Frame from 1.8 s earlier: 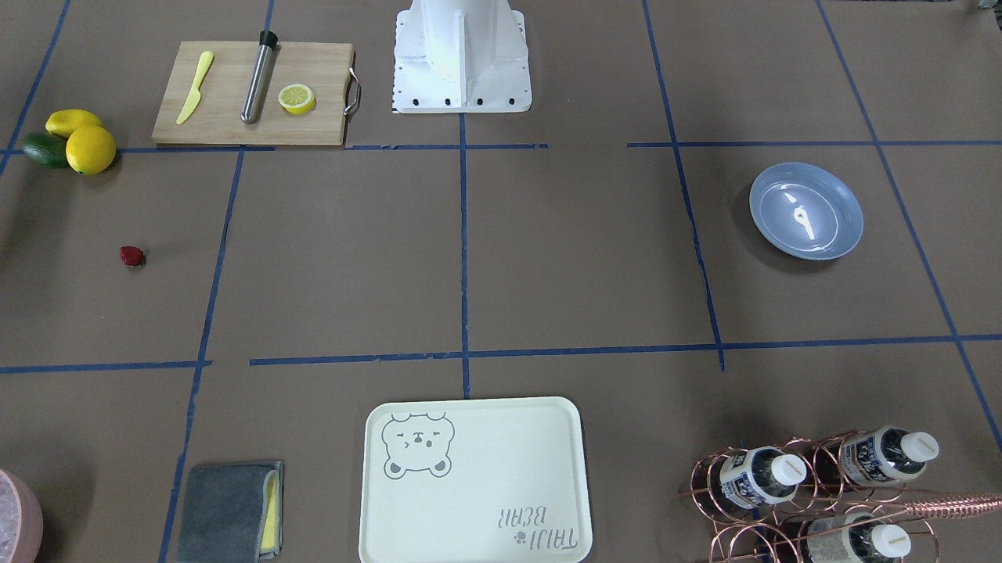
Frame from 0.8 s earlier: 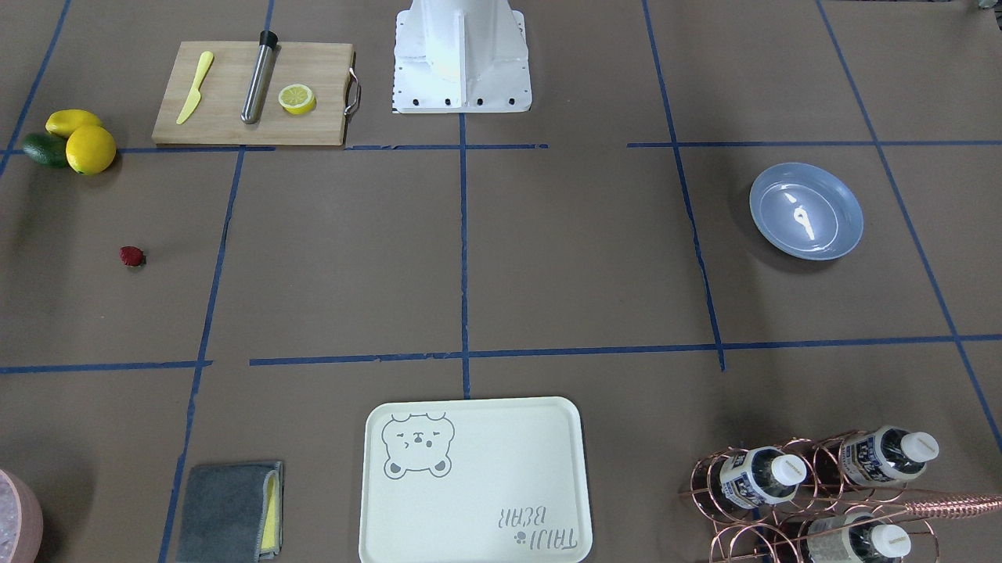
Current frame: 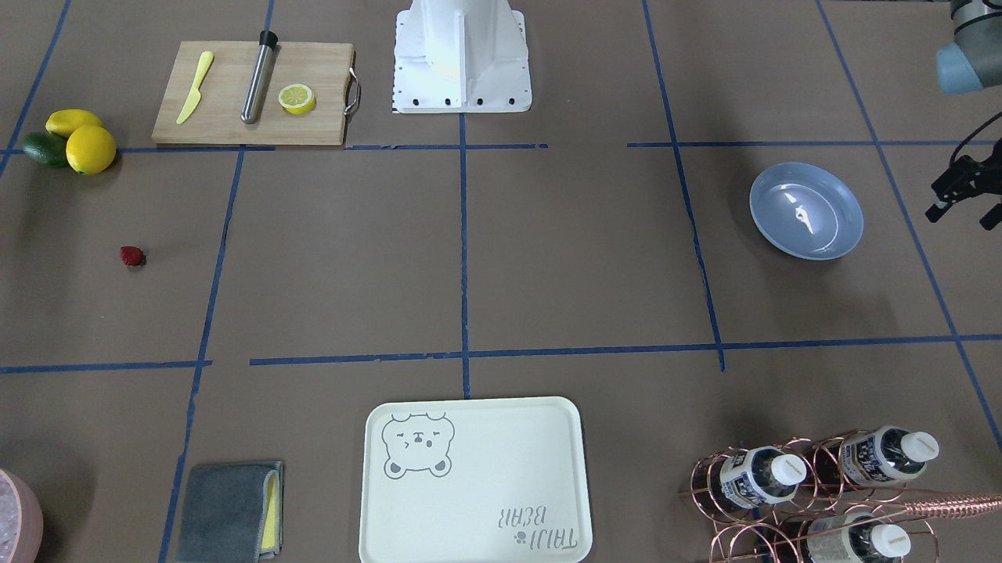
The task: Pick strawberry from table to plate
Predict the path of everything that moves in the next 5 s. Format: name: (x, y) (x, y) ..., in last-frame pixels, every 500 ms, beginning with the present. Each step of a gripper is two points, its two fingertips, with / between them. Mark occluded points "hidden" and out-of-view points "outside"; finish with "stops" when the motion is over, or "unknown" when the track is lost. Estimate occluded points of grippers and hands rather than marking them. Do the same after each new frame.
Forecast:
blue plate: (806, 211) (806, 211) (806, 211) (800, 209) (792, 205) (705, 217) (605, 231) (505, 245) (479, 245) (470, 241) (463, 239)
robot's left gripper: (964, 222)/(915, 216) (915, 221)/(870, 220) (879, 217)/(842, 217) (867, 217)/(843, 217) (849, 208)/(846, 208) (823, 201)/(820, 201) (685, 237)/(683, 237) (553, 226)/(551, 227) (524, 217)/(521, 217) (538, 211)/(514, 217) (583, 203)/(535, 211)

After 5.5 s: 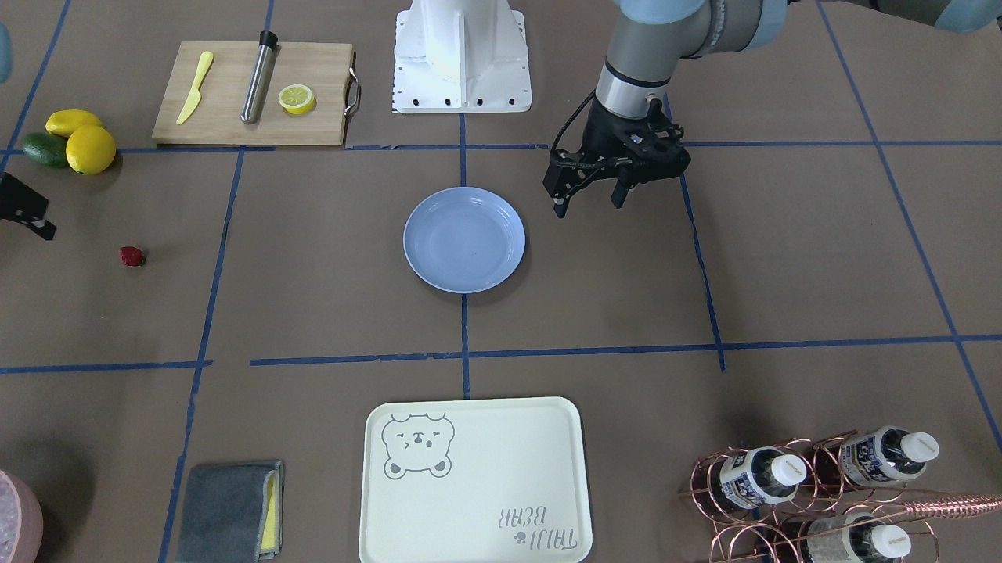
red strawberry: (133, 257) (133, 257) (133, 257) (133, 257) (159, 252) (222, 241) (285, 231) (395, 228) (479, 229) (479, 236) hidden
robot's left gripper: (650, 204)/(594, 211) (666, 205)/(608, 212) (668, 205)/(609, 212) (669, 206)/(611, 213) (669, 206)/(611, 213) (689, 211)/(630, 220) (768, 230)/(701, 236) (860, 239)/(786, 239) (887, 236)/(815, 230) (890, 236)/(821, 228) (892, 239)/(823, 232)
robot's right gripper: (114, 233)/(56, 238) (136, 240)/(80, 243) (160, 252)/(106, 256) (165, 253)/(116, 258) (149, 259)/(129, 260) (165, 248)/(145, 250) (294, 233)/(273, 235) (436, 217)/(416, 218) (494, 234)/(476, 235) (488, 242)/(470, 242) (482, 245)/(464, 245)

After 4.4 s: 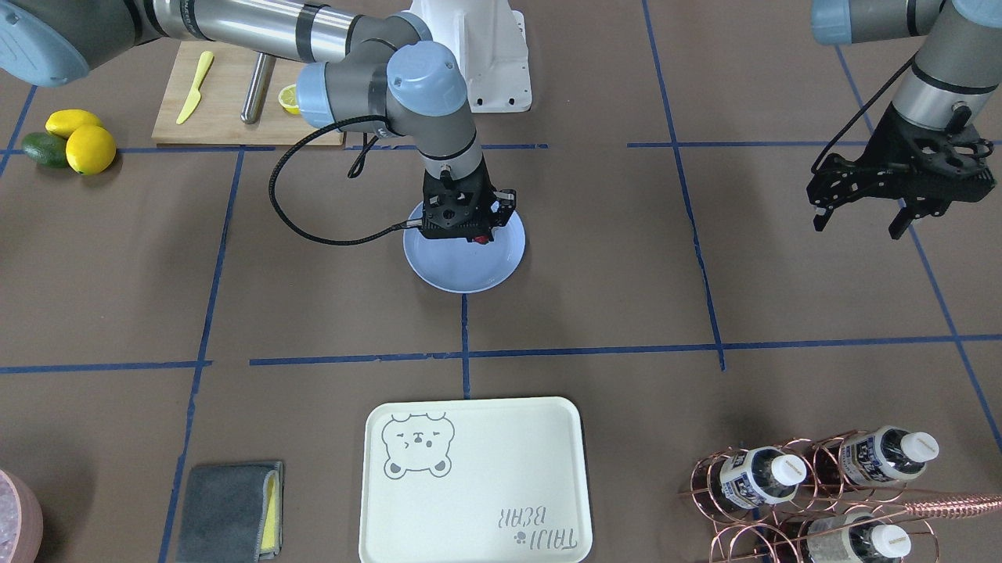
red strawberry: (479, 236) hidden hidden hidden (441, 239) stops
robot's left gripper: (890, 236)/(821, 227) (891, 239)/(823, 231) (892, 240)/(824, 233) (899, 241)/(830, 234) (928, 241)/(857, 233) outside/(978, 231) outside outside outside outside outside
robot's right gripper: (489, 241)/(471, 242) (483, 245)/(465, 245) (483, 245)/(458, 245) (493, 247)/(440, 247) (442, 237)/(380, 239) (237, 237)/(160, 249) outside outside outside outside outside

